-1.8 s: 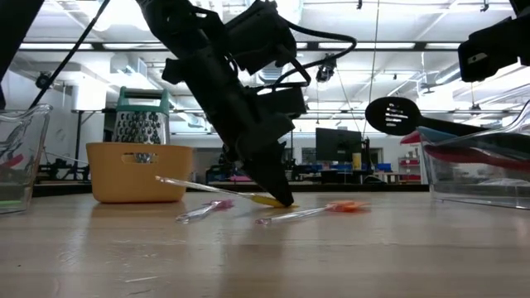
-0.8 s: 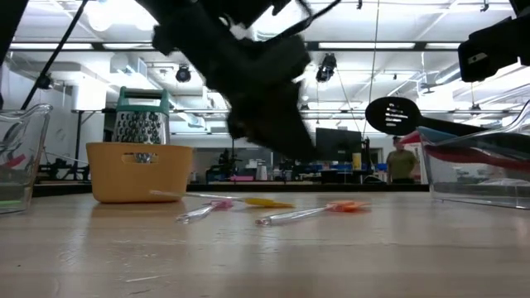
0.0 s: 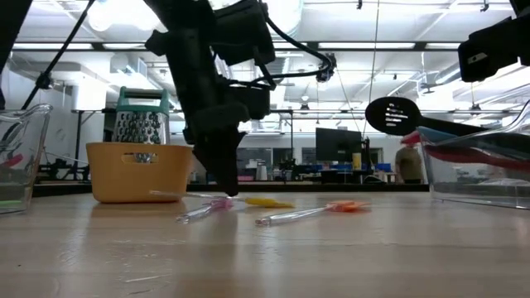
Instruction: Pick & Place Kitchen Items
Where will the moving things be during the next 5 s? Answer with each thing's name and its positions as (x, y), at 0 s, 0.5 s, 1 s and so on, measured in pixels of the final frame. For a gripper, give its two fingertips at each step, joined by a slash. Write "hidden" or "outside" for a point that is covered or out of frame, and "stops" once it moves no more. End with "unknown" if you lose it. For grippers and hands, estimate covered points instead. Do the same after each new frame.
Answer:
yellow spatula with clear handle: (227, 199) (228, 199) (230, 197) (229, 202) (228, 205) (228, 205) (230, 205) (229, 204) (207, 178) (70, 61) (7, 60)
pink spatula with clear handle: (206, 210) (208, 209) (200, 209) (196, 209) stops
robot's left gripper: (229, 183)/(233, 186) (229, 192)/(233, 195) (230, 195)/(231, 196) (240, 179)/(240, 179) (243, 174)/(245, 174) (241, 195)/(246, 200) (232, 204)/(234, 208) (234, 200)/(234, 201) (210, 174)/(210, 173) (74, 71)/(72, 68) outside

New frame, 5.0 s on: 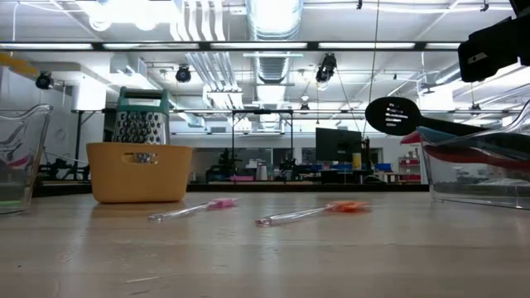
orange spatula with clear handle: (316, 211) (316, 211) (316, 211) (316, 211) (316, 211) (316, 211) (316, 211) (325, 212) (319, 206) (297, 207) (289, 210)
robot's left gripper: outside outside outside outside outside (299, 69)/(321, 52) (330, 151)/(355, 149) (342, 181)/(369, 188) (335, 201)/(353, 205) (347, 204)/(348, 204) (335, 160)/(336, 160)

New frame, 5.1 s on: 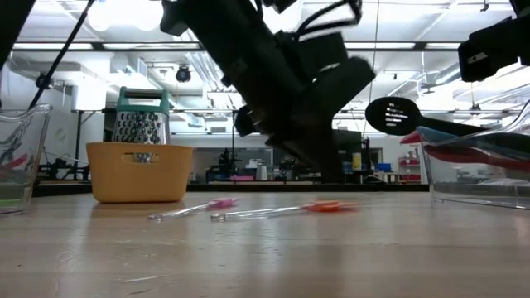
orange spatula with clear handle: (287, 211) (287, 211) (280, 211) (206, 148) (133, 85) (42, 62) hidden hidden hidden hidden hidden
robot's left gripper: (328, 163)/(332, 164) (312, 177)/(335, 183) (302, 205)/(322, 209) (311, 215)/(313, 215) (261, 141)/(261, 140) (12, 26)/(7, 19) outside outside outside outside (120, 1)/outside

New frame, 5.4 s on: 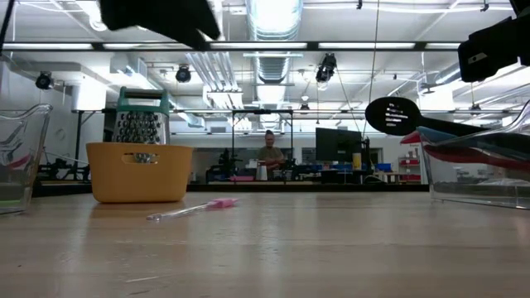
pink spatula with clear handle: (195, 209) (195, 209) (195, 209) (195, 209) (199, 209) (193, 209) (169, 209) (169, 209) (169, 209) (161, 211) (161, 211)
robot's left gripper: (199, 42)/(210, 32) (225, 122)/(247, 122) (220, 161)/(243, 165) (217, 175)/(241, 179) (211, 188)/(234, 192) (205, 195)/(228, 200) (227, 181)/(251, 182) (208, 180)/(227, 186) (202, 196)/(220, 201) (225, 191)/(241, 191) (235, 181)/(252, 183)

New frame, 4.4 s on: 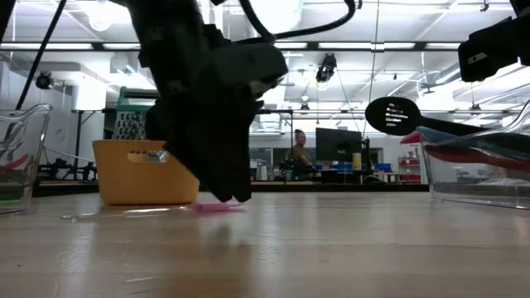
pink spatula with clear handle: (161, 211) (161, 211) (161, 211) (158, 208) (172, 187) (173, 142) (98, 50) (26, 6) (7, 46) (7, 114) (7, 182)
robot's left gripper: (226, 191)/(243, 191) (233, 180)/(249, 183) (231, 189)/(247, 194) (222, 203)/(233, 207) (231, 199)/(232, 200) (231, 163)/(232, 161) (169, 82)/(168, 74) (46, 21)/(46, 17) outside outside outside/(5, 125)

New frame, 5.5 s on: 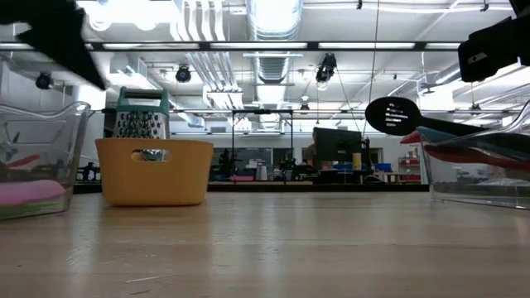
robot's left gripper: (95, 83)/(97, 89) (178, 57)/(179, 57) (220, 38)/(220, 37) (147, 20)/(146, 19) (107, 24)/(105, 23) (98, 51)/(96, 50) stops

